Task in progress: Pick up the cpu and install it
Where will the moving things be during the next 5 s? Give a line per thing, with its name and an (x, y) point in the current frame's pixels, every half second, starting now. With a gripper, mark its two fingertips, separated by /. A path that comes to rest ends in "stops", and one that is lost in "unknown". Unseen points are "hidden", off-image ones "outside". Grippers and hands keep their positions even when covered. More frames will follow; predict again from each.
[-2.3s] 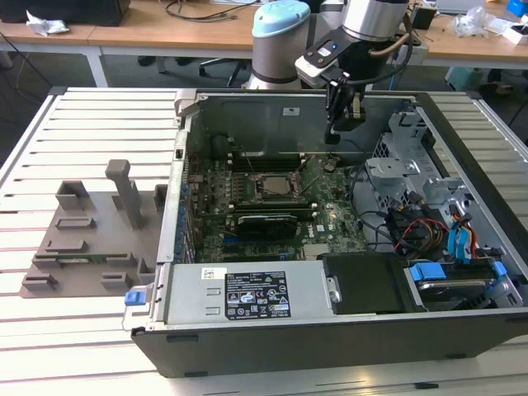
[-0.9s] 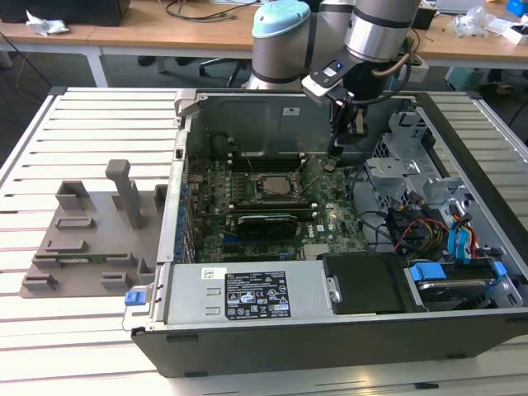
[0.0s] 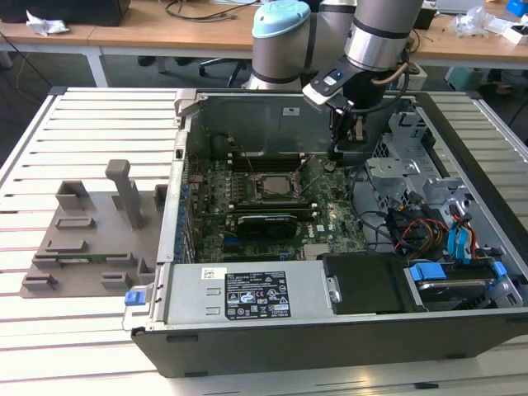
metal CPU socket load plate: (308, 174) (308, 174) (307, 174) (307, 173) (304, 173) (301, 172) (298, 172) (280, 183) (276, 186) stops
gripper: (333, 163)/(333, 163) (333, 167)/(333, 167) (326, 169)/(326, 168) (321, 169)/(321, 169) (318, 169)/(318, 169) (316, 169)/(316, 169) (313, 169)/(313, 169) (302, 170)/(302, 170) (292, 174)/(292, 174) (290, 175)/(290, 174) (288, 176)/(288, 176)

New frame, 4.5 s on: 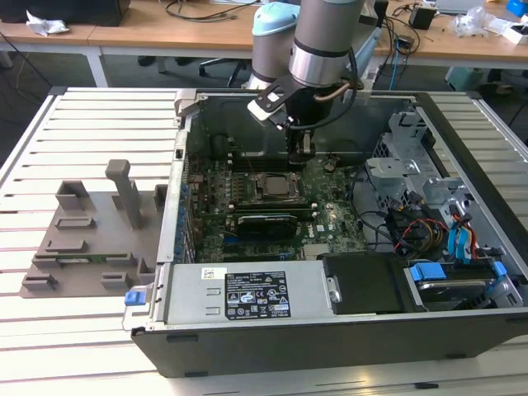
gripper: (290, 175)/(290, 174) (288, 176)/(288, 176) (284, 179)/(284, 179) (277, 182)/(277, 182) (270, 187)/(270, 186) (265, 189)/(265, 189) (269, 189)/(269, 189) (273, 187)/(273, 187) (274, 183)/(274, 183) (274, 179)/(274, 178) (275, 174)/(275, 174)

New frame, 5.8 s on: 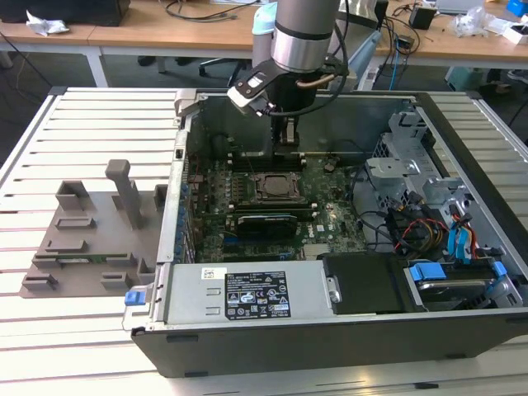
gripper: (276, 166)/(276, 166) (276, 160)/(276, 160) (277, 155)/(277, 155) stops

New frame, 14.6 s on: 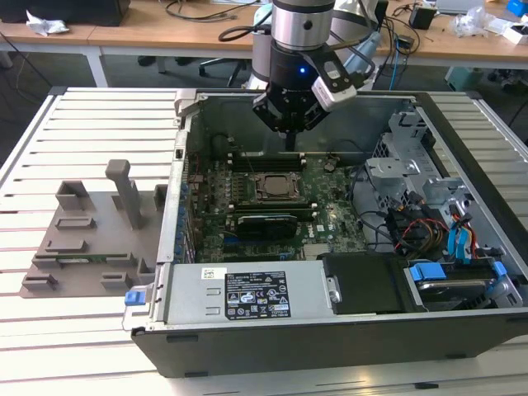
gripper: (288, 153)/(287, 153) (288, 153)/(287, 153) (288, 153)/(287, 153) (288, 153)/(288, 153) (288, 153)/(288, 153) (283, 154)/(283, 154) (283, 155)/(282, 155) (281, 155)/(281, 155) (273, 155)/(273, 155) (267, 155)/(266, 155) (262, 155)/(261, 155)

